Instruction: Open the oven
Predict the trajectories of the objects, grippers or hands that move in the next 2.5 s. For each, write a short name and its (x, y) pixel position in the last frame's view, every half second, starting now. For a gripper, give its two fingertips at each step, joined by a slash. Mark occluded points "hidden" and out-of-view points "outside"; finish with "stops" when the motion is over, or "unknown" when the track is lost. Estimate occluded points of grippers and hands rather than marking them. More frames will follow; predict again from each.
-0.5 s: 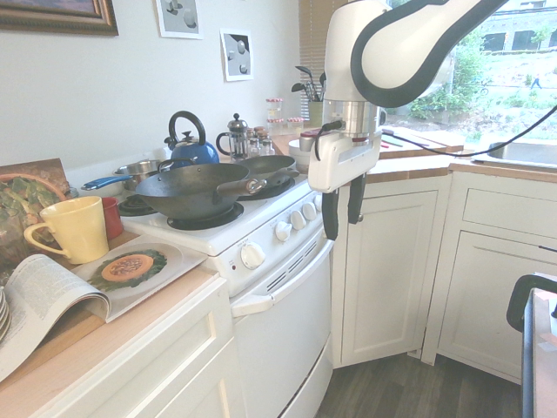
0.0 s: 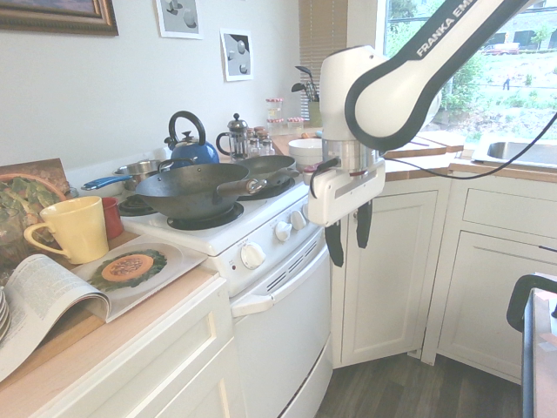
white oven door: (286, 330) (286, 330) (286, 330) (286, 330) (299, 345) (313, 357)
robot gripper: (339, 266)/(362, 247) (321, 279)/(345, 262) (304, 285)/(328, 268) (287, 290)/(310, 271) (321, 319)/(342, 300) (351, 342)/(370, 321)

